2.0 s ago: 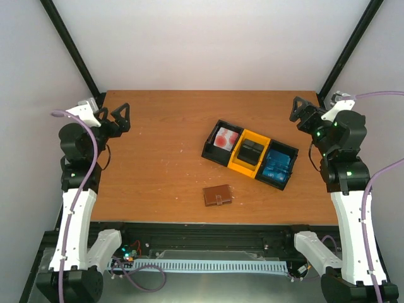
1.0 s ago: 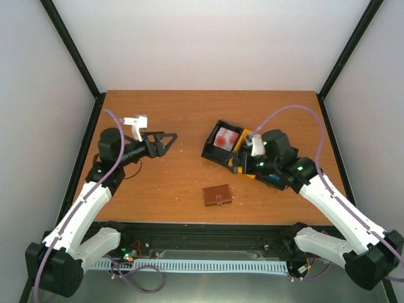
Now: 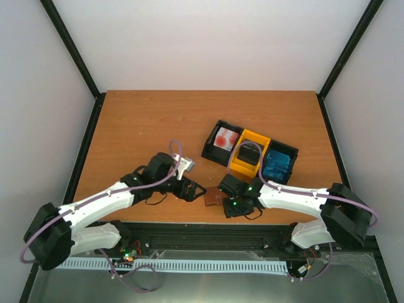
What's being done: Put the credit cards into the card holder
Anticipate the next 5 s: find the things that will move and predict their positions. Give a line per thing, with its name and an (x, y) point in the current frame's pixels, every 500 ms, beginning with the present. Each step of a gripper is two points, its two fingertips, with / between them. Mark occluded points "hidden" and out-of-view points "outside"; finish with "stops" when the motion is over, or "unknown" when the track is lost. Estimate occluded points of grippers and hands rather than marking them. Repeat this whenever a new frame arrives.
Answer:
brown leather card holder: (217, 195) (217, 195) (220, 194) (222, 193) (222, 193) (220, 188) (218, 183) (218, 185) (218, 185) (213, 171) (212, 151)
robot's left gripper: (191, 182)/(206, 191) (206, 193)/(215, 211) (213, 192)/(219, 205) (217, 198)/(219, 203) (215, 194)/(217, 197) (211, 197)/(213, 200) (209, 183)/(220, 196) (213, 179)/(224, 200) (214, 187)/(216, 192) (207, 177)/(208, 178) (207, 145)/(208, 146)
robot's right gripper: (225, 212)/(236, 210) (238, 202)/(247, 204) (239, 200)/(248, 202) (235, 191)/(242, 195) (231, 188)/(239, 194) (231, 192)/(234, 194) (230, 180)/(230, 180) (232, 181)/(232, 181) (232, 181)/(233, 184) (230, 157)/(238, 172) (219, 148)/(225, 154)

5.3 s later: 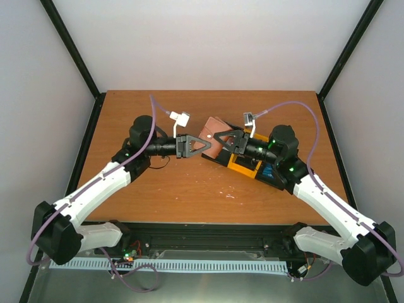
brown leather card holder: (212, 137) (213, 138) (206, 151) (204, 159) (200, 162) (197, 164) (198, 165) (197, 164) (197, 172) stops
robot's left gripper: (209, 144)/(210, 145) (188, 147)/(191, 151) (176, 144)/(186, 141) (191, 154)/(197, 154) (193, 161)/(199, 162) (191, 159)/(193, 160) (186, 159)/(189, 160) (188, 162)/(189, 162) (186, 171)/(186, 171) (186, 175)/(187, 175) (181, 177)/(182, 177)
robot's right gripper: (215, 135)/(216, 137) (215, 135)/(216, 136) (208, 149)/(209, 149) (206, 156)/(207, 157) (200, 158)/(201, 159) (198, 161)/(199, 162) (199, 162)/(200, 163) (199, 160)/(200, 160) (199, 169)/(210, 172) (202, 172)/(218, 176) (203, 168)/(208, 169)

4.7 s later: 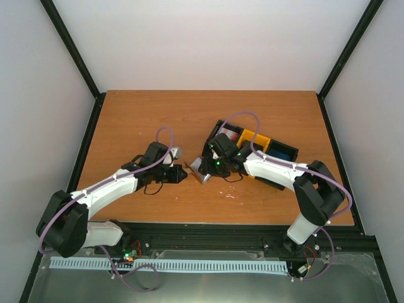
brown leather card holder: (199, 170) (198, 172) (194, 174) (193, 174) (192, 176) (191, 177) (192, 177) (193, 176) stops
robot's left gripper: (186, 175)/(186, 175) (178, 180)/(178, 180) (174, 185)/(174, 185) (174, 186)/(174, 186) (171, 186)/(175, 185) (161, 173)/(172, 171) (181, 165)/(183, 164) (184, 170)/(184, 170) (183, 178)/(183, 178) stops
robot's right gripper: (199, 170)/(211, 172) (200, 170)/(207, 169) (198, 171)/(208, 171) (195, 173)/(201, 173) (180, 178)/(191, 177) (178, 181)/(189, 181) (184, 178)/(190, 177) (183, 182)/(191, 182) (187, 173)/(195, 172) (192, 176)/(203, 174) (195, 177)/(207, 175)

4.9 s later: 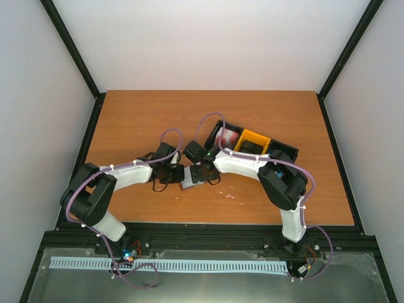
black credit card: (251, 150) (251, 150) (251, 150) (251, 150) (251, 150) (251, 150) (251, 150) (251, 150) (251, 150) (247, 151) (243, 150)
robot's left gripper: (183, 177)/(183, 177) (183, 178)/(183, 178) (182, 180)/(183, 180) (186, 176)/(190, 176) stops
robot's right gripper: (195, 178)/(207, 176) (204, 171)/(210, 169) (208, 180)/(213, 180) (205, 155)/(216, 154) (231, 136)/(242, 134) (226, 136)/(235, 132) (236, 138)/(245, 135) (243, 150)/(253, 147) (239, 156)/(246, 154) (229, 159)/(236, 156) (231, 149)/(240, 145)

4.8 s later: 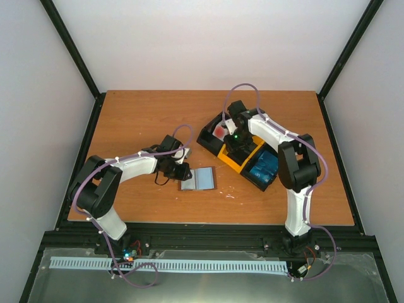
robot's right gripper: (228, 151)/(237, 147) (233, 151)/(243, 146) (232, 155)/(243, 150) (235, 154)/(246, 149) (231, 158)/(240, 154) (232, 157)/(238, 155) (231, 156)/(237, 154) (232, 159)/(237, 157) (231, 161)/(237, 159) (233, 156)/(234, 156) (238, 147)/(238, 147)

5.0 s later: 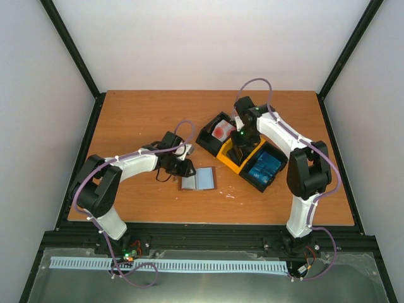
black credit card: (238, 150) (235, 148) (215, 149) (201, 147) (203, 146) (205, 148) (194, 165) (190, 175) (191, 177) (192, 178) (192, 181)
robot's left gripper: (190, 172)/(195, 173) (191, 169)/(199, 170) (187, 147)/(200, 147) (183, 147)/(195, 140) (197, 153)/(200, 148) (200, 151)/(200, 151) (191, 162)/(191, 161) (188, 177)/(188, 177) (189, 179)/(189, 179) (190, 180)/(190, 180) (190, 185)/(190, 185)
robot's right gripper: (238, 147)/(238, 147) (236, 141)/(236, 142) (212, 140)/(212, 140) (206, 143)/(206, 143) (209, 145)/(210, 145) (210, 147)/(210, 148) (214, 157)/(221, 164) (209, 178)/(219, 180) (213, 182)/(219, 182) stops

